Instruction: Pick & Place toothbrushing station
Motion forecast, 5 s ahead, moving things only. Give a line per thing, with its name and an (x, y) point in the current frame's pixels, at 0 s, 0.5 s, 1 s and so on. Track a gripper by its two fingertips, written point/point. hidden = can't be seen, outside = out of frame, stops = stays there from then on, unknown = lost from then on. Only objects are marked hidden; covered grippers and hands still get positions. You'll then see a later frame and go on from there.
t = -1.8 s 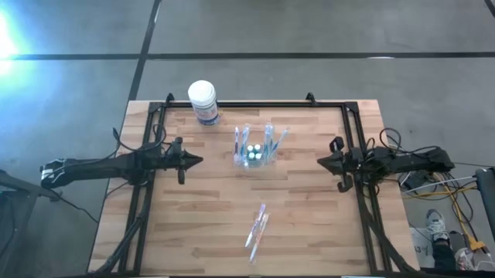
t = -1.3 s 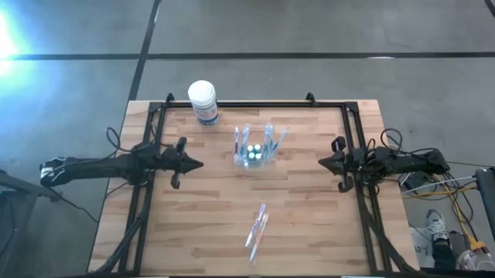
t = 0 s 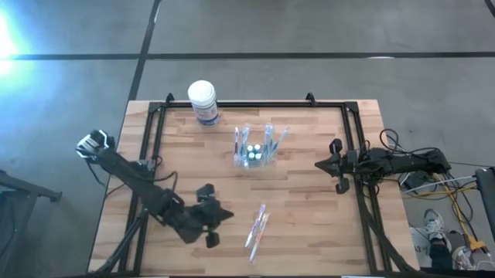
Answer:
wrapped purple toothbrush: (255, 225) (255, 225) (255, 225) (253, 225) (241, 224) (237, 224) (237, 225) (236, 225) (232, 220) (235, 206) (216, 191)
robot's left gripper: (233, 214)/(233, 214) (250, 220)/(251, 222) (256, 213)/(260, 222) (258, 213)/(261, 222) (243, 210)/(245, 219) (244, 210)/(247, 219) (242, 208)/(246, 216) (241, 209)/(245, 217) (243, 213)/(243, 214) (246, 204)/(246, 204) (219, 195)/(219, 195)

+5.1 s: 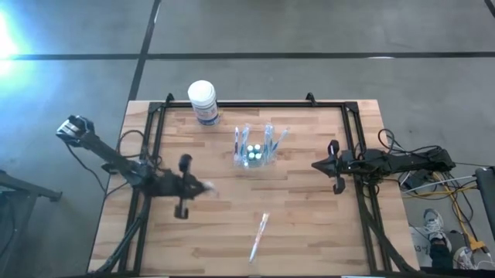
wrapped purple toothbrush: (211, 188) (207, 170) (214, 160) (214, 155) (216, 157) (216, 157) (215, 162) (219, 160) (228, 152) (236, 144) (239, 143)
robot's left gripper: (211, 186)/(211, 186) (205, 165)/(205, 165) (213, 155)/(213, 155) (212, 148)/(212, 148) (216, 150)/(216, 150) (217, 151)/(217, 151) (215, 158)/(215, 158) (215, 159)/(215, 159) (223, 155)/(223, 155) (239, 141)/(239, 141) (245, 141)/(245, 141)

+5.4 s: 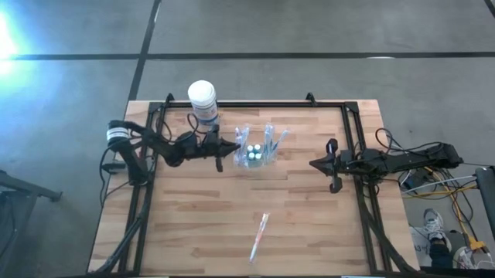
robot's left gripper: (241, 145)/(241, 145) (240, 147)/(240, 147) (240, 146)/(240, 147) (240, 146)/(241, 153) (235, 140)/(236, 153) (218, 137)/(217, 151) (202, 141)/(201, 155) (199, 149)/(199, 150) (199, 145)/(199, 145) (195, 148)/(195, 148) (197, 154)/(197, 154)

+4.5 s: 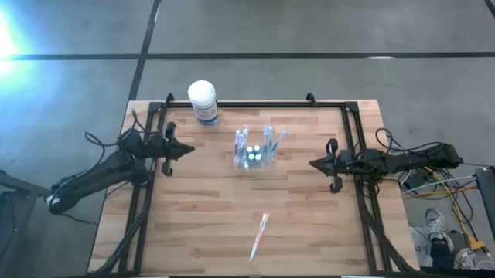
robot's left gripper: (195, 148)/(195, 148) (197, 154)/(197, 154) (199, 160)/(199, 160) (200, 158)/(200, 159) (201, 161)/(200, 161) (201, 161)/(201, 162) (201, 160)/(200, 161) (204, 154)/(204, 154) (235, 201)/(235, 201) (255, 238)/(255, 238) (265, 233)/(268, 243)

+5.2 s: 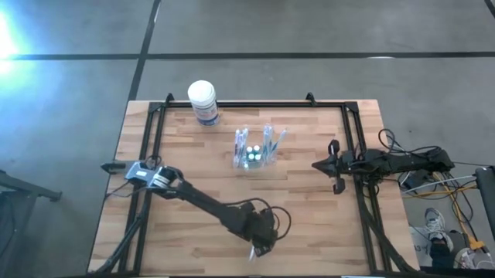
wrapped orange toothbrush: (259, 238) (258, 236) (254, 232) (253, 211) (225, 180) (208, 168) (203, 167) (240, 165) (270, 167) (299, 169) (305, 167)
robot's left gripper: (260, 226)/(265, 237) (258, 220)/(263, 231) (263, 225)/(264, 228) (269, 223)/(269, 223) (223, 187)/(223, 187) (200, 159)/(200, 159) (202, 164)/(202, 164) (237, 158)/(237, 158) (286, 169)/(285, 169) (307, 166)/(307, 166) (309, 158)/(309, 158)
robot's right gripper: (312, 165)/(312, 165) (312, 166)/(312, 165) (312, 166)/(312, 166) (311, 166)/(311, 166) (311, 166)/(311, 166) (311, 166)/(311, 166) (310, 166)/(310, 166) (312, 167)/(311, 160) (316, 169)/(314, 154) stops

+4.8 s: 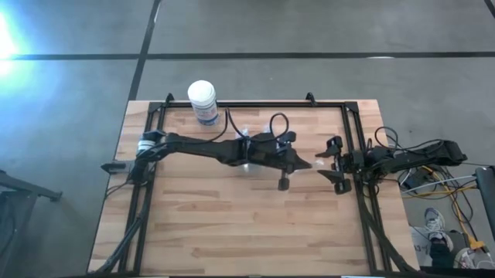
wrapped orange toothbrush: (306, 168) (305, 166) (304, 165) (304, 164) (305, 164) (304, 165) (314, 162) (321, 157) (310, 154) (300, 151) (283, 146)
robot's left gripper: (310, 162)/(310, 162) (309, 157)/(309, 157) (308, 157)/(308, 157) (308, 159)/(308, 159) (292, 156)/(292, 161) (241, 163)/(240, 166) (200, 155)/(200, 155) (196, 155)/(196, 155) (197, 154)/(197, 155) (197, 150)/(197, 150) (197, 149)/(197, 150)
robot's right gripper: (318, 170)/(316, 156) (316, 169)/(314, 157) (313, 163)/(312, 156) (312, 160)/(312, 160) (311, 161)/(311, 160) (311, 163)/(311, 163) (315, 157)/(315, 157) (325, 158)/(325, 157) (317, 163)/(317, 162) (312, 152)/(312, 151) (288, 142)/(288, 141)

